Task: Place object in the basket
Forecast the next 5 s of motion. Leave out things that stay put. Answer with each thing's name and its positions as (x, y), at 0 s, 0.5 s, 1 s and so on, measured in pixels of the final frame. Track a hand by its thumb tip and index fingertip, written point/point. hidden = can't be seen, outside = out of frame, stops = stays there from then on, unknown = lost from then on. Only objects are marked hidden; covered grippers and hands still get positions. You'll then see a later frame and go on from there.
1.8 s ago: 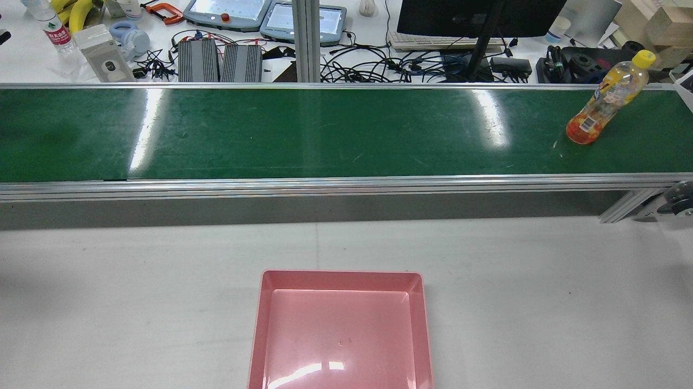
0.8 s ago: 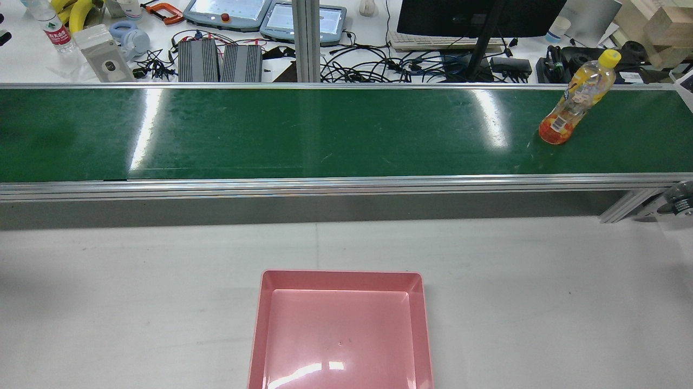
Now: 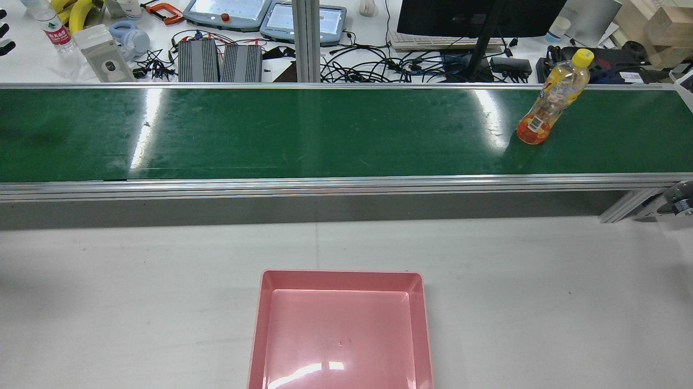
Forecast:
yellow-capped plastic drink bottle: (553, 98) (539, 98) (523, 97) (508, 97) (493, 97) (477, 97) (461, 97) (445, 97) (430, 97) (413, 97) (397, 97)

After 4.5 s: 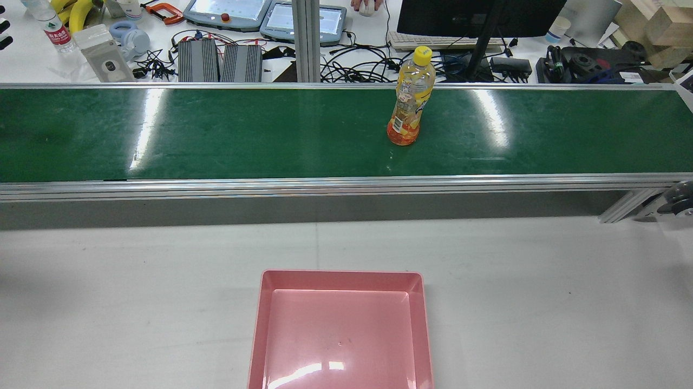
yellow-capped plastic drink bottle: (412, 97) (396, 97) (378, 97) (362, 97) (346, 97) (331, 97) (315, 96) (298, 96) (281, 96) (264, 96) (247, 95)
left robot hand: outside outside outside outside outside outside outside outside (105, 80)/(137, 8) (126, 84)/(159, 12) (156, 90)/(191, 17)

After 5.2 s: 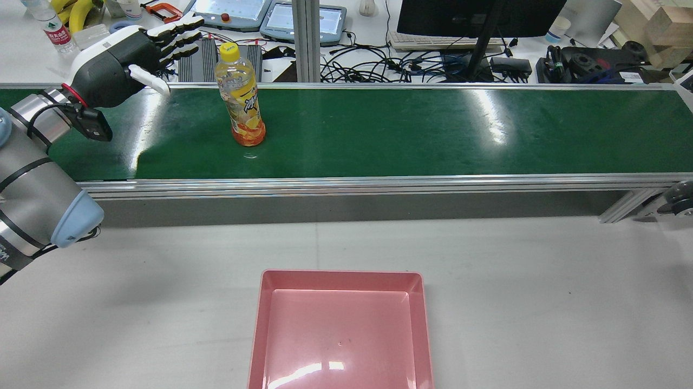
yellow-capped plastic drink bottle: (240, 95) (224, 95) (217, 94) (215, 91) (209, 85) (230, 92) (281, 135) (323, 184) (336, 251) (336, 291) (333, 299)
left robot hand: (168, 92)/(202, 19) (189, 100)/(224, 28) (205, 107)/(243, 38) (225, 110)/(252, 56) (218, 98)/(236, 67) (238, 107)/(261, 74) (288, 155)/(315, 120) (330, 211)/(361, 171) (347, 289)/(379, 234) (326, 331)/(393, 229) (312, 335)/(399, 211)

